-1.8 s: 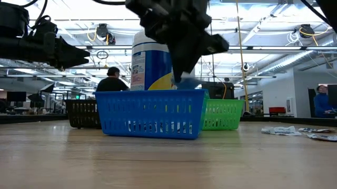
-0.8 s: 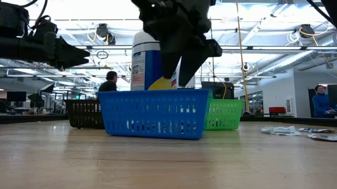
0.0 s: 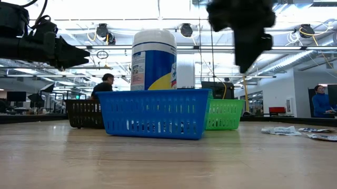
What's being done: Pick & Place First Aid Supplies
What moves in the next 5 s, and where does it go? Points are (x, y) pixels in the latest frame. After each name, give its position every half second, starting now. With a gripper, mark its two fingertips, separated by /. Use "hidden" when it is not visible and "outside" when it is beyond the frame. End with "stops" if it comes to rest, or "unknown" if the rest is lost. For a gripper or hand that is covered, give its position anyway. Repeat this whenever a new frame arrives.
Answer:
small white packet: (316, 130) (316, 130) (316, 130) (316, 129) (315, 115) (297, 78) (249, 61) (196, 60) (180, 98) (172, 117) (171, 120)
robot's right gripper: (231, 61)/(236, 68) (284, 82)/(285, 86) (307, 111)/(307, 111) (310, 126)/(311, 125) (312, 116)/(312, 116) (293, 73)/(293, 73) (252, 64)/(252, 64) (196, 60)/(196, 60) (180, 98)/(181, 98) (171, 101)/(180, 102) (189, 66)/(200, 70)

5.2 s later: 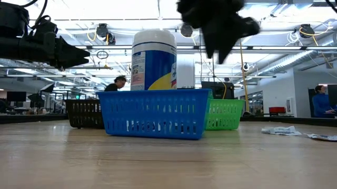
small white packet: hidden hidden hidden hidden hidden hidden (313, 61) (259, 57) (192, 63) (176, 87) (170, 102)
robot's right gripper: (209, 59)/(218, 63) (292, 62)/(297, 64) outside outside outside outside (332, 63)/(333, 63) (262, 59)/(262, 59) (186, 55)/(186, 55) (176, 96)/(176, 96) (166, 99)/(177, 100)

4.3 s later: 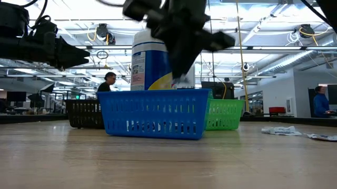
small white packet: (179, 81) (172, 96) (166, 111) (161, 123) stops
robot's right gripper: (182, 79)/(182, 79) (170, 99)/(173, 100) (165, 77)/(181, 82) (175, 60)/(189, 65) (262, 55)/(278, 62) outside outside outside outside outside outside

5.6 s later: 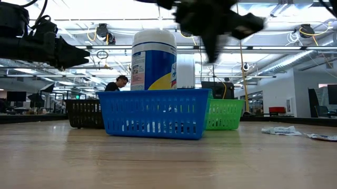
small white packet: (219, 47) (174, 74) (172, 94) (169, 115) (168, 120) stops
robot's right gripper: (217, 63)/(217, 63) (172, 83)/(172, 83) (167, 98)/(168, 98) (159, 84)/(177, 88) (188, 67)/(205, 71) outside outside outside outside outside outside

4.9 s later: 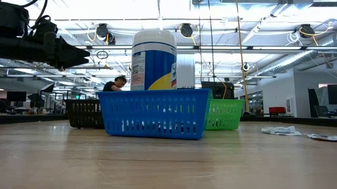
small white packet: hidden hidden hidden (186, 60) (181, 80) (175, 106) (175, 109) stops
robot's right gripper: outside outside (285, 59)/(285, 59) (190, 65)/(190, 65) (183, 86)/(183, 86) (169, 92)/(175, 94) (186, 68)/(203, 74) (218, 64)/(235, 70) outside outside outside

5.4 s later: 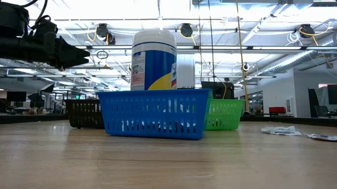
small white packet: hidden hidden hidden (288, 59) (239, 65) (178, 73) (177, 103) (173, 110) stops
robot's right gripper: outside outside outside (320, 59)/(320, 59) (196, 63)/(196, 63) (175, 73)/(176, 73) (182, 103)/(183, 103) (167, 87)/(181, 93) (162, 55)/(177, 64) (240, 54)/(250, 60) (283, 56)/(290, 62)

